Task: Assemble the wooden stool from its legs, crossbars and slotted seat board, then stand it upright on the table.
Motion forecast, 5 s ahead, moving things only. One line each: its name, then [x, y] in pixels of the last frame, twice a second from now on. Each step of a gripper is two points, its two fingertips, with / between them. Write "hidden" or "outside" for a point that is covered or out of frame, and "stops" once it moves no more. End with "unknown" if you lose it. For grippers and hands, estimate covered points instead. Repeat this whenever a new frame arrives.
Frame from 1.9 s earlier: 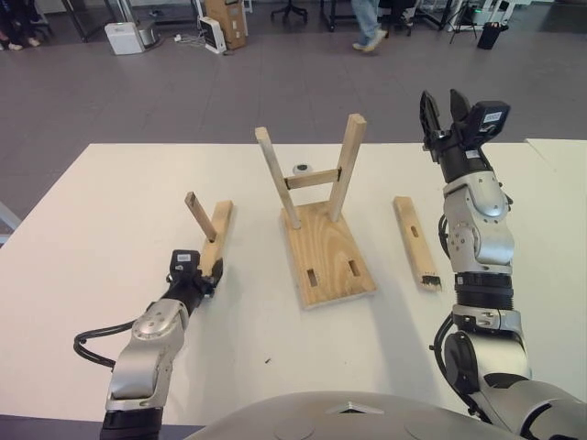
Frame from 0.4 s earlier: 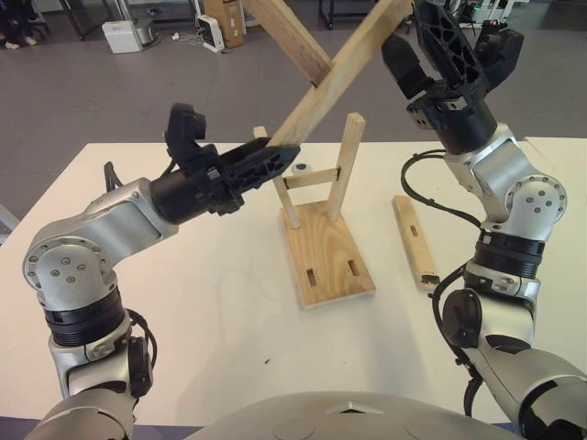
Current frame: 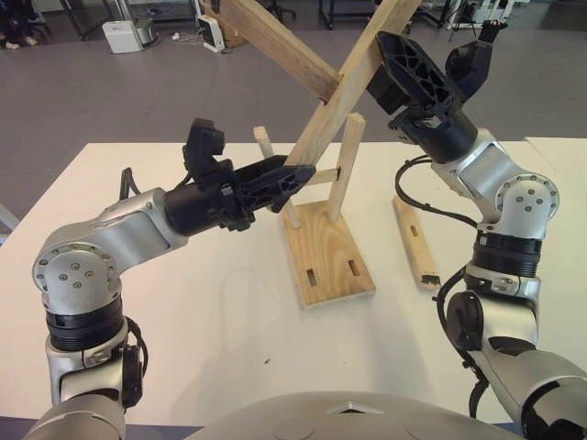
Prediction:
slotted wooden seat board with two legs: [324, 230] [324, 230] [324, 230] [324, 230] [324, 230] [324, 230] [322, 226] [323, 227] [317, 229] [311, 232] [305, 234]
wooden leg with crossbar: [328, 84] [336, 106] [336, 120] [356, 198] [362, 216] [359, 216] [352, 211] [357, 217] [355, 223] [354, 229] [352, 235]
left gripper: [287, 157]/[316, 169] [293, 177]/[317, 192] [261, 149]/[272, 156] [245, 244]/[258, 251] [247, 264]/[261, 272] [251, 264]/[265, 272] [257, 269]/[271, 279] [260, 273]/[273, 282] [262, 277]/[276, 286] [264, 282]/[278, 290] [266, 286]/[281, 294]
right gripper: [361, 70]/[380, 33] [356, 65]/[373, 54] [359, 82]/[368, 79] [363, 166]/[369, 181] [363, 185]/[368, 204] [360, 186]/[365, 204] [353, 181]/[358, 198] [356, 192]/[363, 212] [362, 205]/[363, 228] [368, 218]/[363, 245] [374, 232]/[363, 261]

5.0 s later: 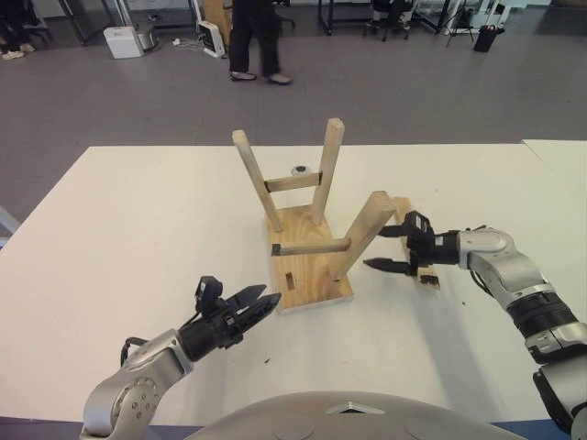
wooden leg with slot: [416, 241] [416, 241] [422, 237] [385, 117] [345, 25] [299, 48] [265, 78] [178, 139] [214, 194] [250, 249] [254, 250]
left gripper: [266, 286]/[281, 294] [262, 288]/[278, 295] [257, 286]/[275, 293] [224, 127]/[250, 130] [203, 0]/[233, 0] [226, 0]/[251, 0] [223, 22]/[246, 25] [199, 119]/[213, 138] [231, 175]/[240, 197] [262, 230]/[267, 255] [267, 232]/[273, 257]
right gripper: [374, 232]/[363, 261] [423, 235]/[393, 240] [444, 257]/[423, 259] [407, 126]/[383, 133] [371, 32]/[346, 45] [343, 74]/[327, 100] [355, 101]/[340, 128] [427, 153]/[401, 171] [395, 196]/[373, 218] [362, 238]/[345, 266] [361, 239]/[343, 269]

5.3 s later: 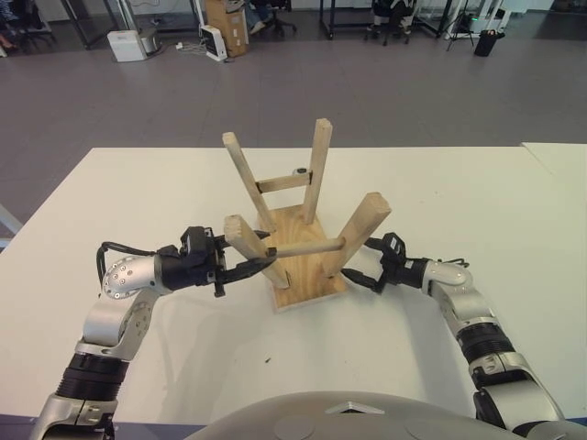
slotted wooden seat board with two legs: [297, 233] [287, 241] [295, 229] [295, 221] [295, 221] [296, 223] [301, 226] [302, 224] [302, 224] [301, 225] [294, 232]
wooden leg with crossbar: [347, 235] [348, 239] [360, 219] [359, 210] [359, 210] [356, 212] [355, 219] stops
wooden leg with slot: [256, 251] [257, 269] [281, 251] [284, 239] [284, 239] [279, 239] [274, 240] [274, 240] [274, 240] [272, 241] [294, 252]
left gripper: [270, 234]/[276, 258] [249, 264]/[281, 303] [269, 250]/[297, 287] [252, 241]/[280, 274] [211, 198]/[247, 234] [273, 115]/[322, 152] [237, 119]/[288, 136] [166, 139]/[221, 142] [170, 181]/[222, 187] [175, 185]/[225, 191] [168, 200]/[216, 207]
right gripper: [360, 240]/[341, 270] [379, 176]/[362, 215] [367, 78]/[348, 129] [323, 137]/[295, 190] [349, 77]/[308, 130] [383, 118]/[348, 129] [383, 122]/[358, 128] [398, 139]/[391, 141] [376, 206]/[362, 221] [356, 239]/[335, 255] [355, 243]/[340, 253]

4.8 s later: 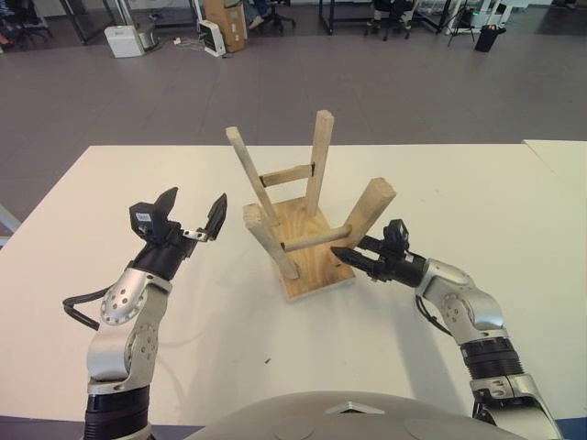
slotted wooden seat board with two legs: [301, 225] [286, 241] [281, 251] [284, 255] [290, 251] [289, 251] [291, 249] [292, 246] [291, 245] [284, 247] [277, 248]
wooden leg with crossbar: [351, 222] [361, 216] [367, 213] [367, 212] [354, 198] [350, 199] [342, 205] [334, 211] [326, 215] [320, 215] [314, 215]
wooden leg with slot: [271, 241] [321, 264] [353, 275] [369, 272] [382, 248] [379, 244] [363, 219] [348, 194] [335, 177] [329, 178] [322, 179]
left gripper: [177, 187]/[226, 193] [158, 216]/[204, 222] [175, 235]/[213, 250] [218, 246]/[244, 278] [218, 259]/[247, 289] [218, 264]/[248, 294] [227, 261]/[253, 292] [235, 258]/[259, 291] [240, 258]/[262, 290] [237, 264]/[258, 289] [235, 270]/[254, 289]
right gripper: [352, 238]/[330, 248] [358, 248]/[351, 258] [365, 266]/[364, 275] [373, 285]/[370, 291] [378, 266]/[374, 273] [375, 278]/[374, 286] [374, 265]/[371, 277] [373, 253]/[369, 268] [370, 244]/[364, 262] [363, 243]/[355, 263] [356, 242]/[345, 264]

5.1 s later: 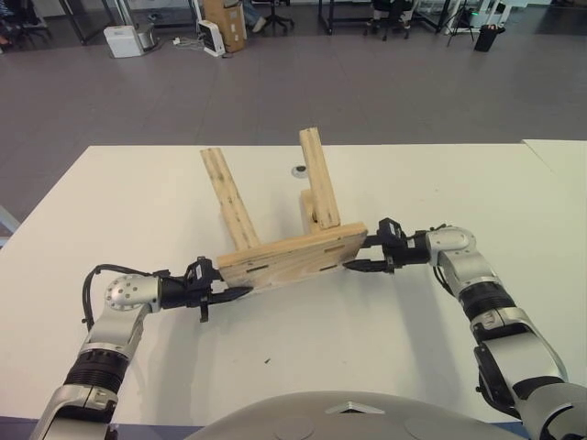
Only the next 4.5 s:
slotted wooden seat board with two legs: [275, 248] [299, 260] [315, 164] [296, 125] [286, 131] [299, 129] stops
wooden leg with crossbar: [313, 215] [343, 228] [361, 182] [341, 172] [334, 176] [348, 174] stops
wooden leg with slot: [320, 179] [351, 190] hidden [340, 130] [327, 137] [339, 136] stops
left gripper: [235, 271]/[253, 289] [252, 280]/[268, 298] [245, 190]/[258, 187] [237, 117]/[241, 99] [232, 127]/[230, 107] [199, 93]/[204, 68] [162, 189]/[177, 170] [154, 226]/[172, 210] [165, 223]/[182, 208] [157, 219]/[175, 203]
right gripper: [354, 242]/[343, 264] [374, 263]/[361, 285] [387, 177]/[377, 173] [357, 124]/[350, 106] [354, 124]/[348, 104] [375, 131]/[371, 99] [418, 185]/[399, 170] [429, 209]/[404, 202] [420, 212]/[395, 207] [418, 213]/[394, 209]

